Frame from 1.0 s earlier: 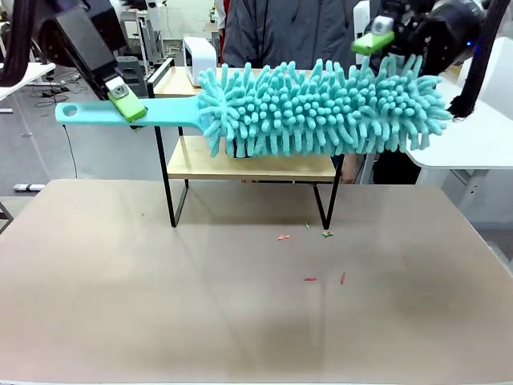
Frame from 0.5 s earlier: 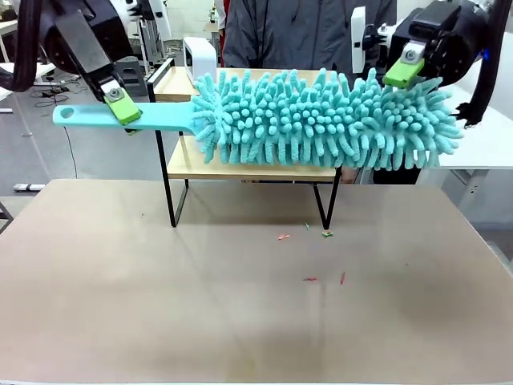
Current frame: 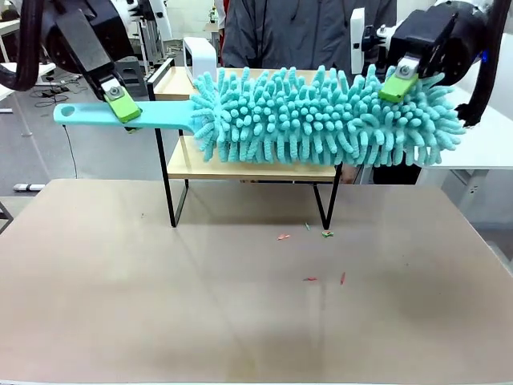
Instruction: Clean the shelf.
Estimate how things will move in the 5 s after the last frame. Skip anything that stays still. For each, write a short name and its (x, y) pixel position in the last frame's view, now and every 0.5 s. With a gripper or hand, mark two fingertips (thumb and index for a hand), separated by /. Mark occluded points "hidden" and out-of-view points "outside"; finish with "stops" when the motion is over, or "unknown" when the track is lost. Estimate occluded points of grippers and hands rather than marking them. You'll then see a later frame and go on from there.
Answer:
turquoise microfiber duster: (281, 117) (284, 115) (287, 114) (339, 78) (440, 27) (471, 70) (451, 149) (453, 138) (453, 130) (436, 104) (376, 56)
human hand: (341, 183)/(345, 191) (340, 183)/(345, 191) (340, 182)/(345, 191) (339, 182)/(344, 190) (339, 180)/(344, 190) (353, 177)/(357, 187) (375, 167)/(377, 175) (387, 132)/(394, 133) (394, 111)/(404, 108) (379, 110)/(385, 110) (345, 100)/(342, 107)
robot's left gripper: (134, 119)/(138, 126) (134, 119)/(138, 126) (130, 107)/(144, 129) outside/(115, 36) (25, 22)/(52, 74) (76, 48)/(88, 93) (71, 48)/(83, 93) (70, 46)/(83, 92) (70, 46)/(83, 92) (72, 47)/(85, 92) (126, 115)/(134, 162)
robot's right gripper: (378, 142)/(381, 115) (377, 136)/(378, 127) (378, 137)/(379, 125) (407, 116)/(409, 104) outside (494, 94)/(496, 83) (452, 157)/(452, 148) (462, 141)/(463, 132) (462, 151)/(465, 123) (457, 152)/(461, 117) (444, 148)/(457, 88)

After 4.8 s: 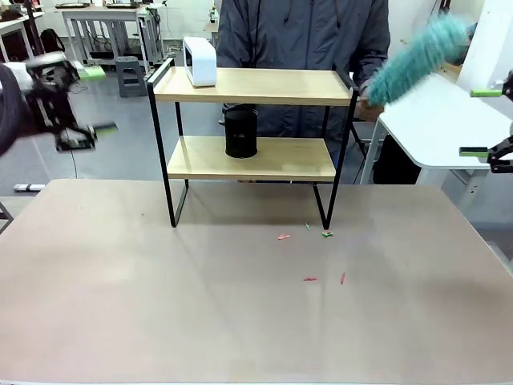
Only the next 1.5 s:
turquoise microfiber duster: (412, 66) (323, 42) (313, 45) (314, 41)
human hand: (361, 107)/(360, 115) (322, 91)/(314, 96) (312, 97)/(306, 104) (313, 89)/(306, 96)
robot's left gripper: (107, 77)/(118, 124) (137, 127)/(143, 173) (129, 123)/(136, 169) (129, 123)/(136, 169)
robot's right gripper: (457, 150)/(466, 98) (402, 156)/(412, 93) (424, 146)/(438, 82) (423, 147)/(437, 83)

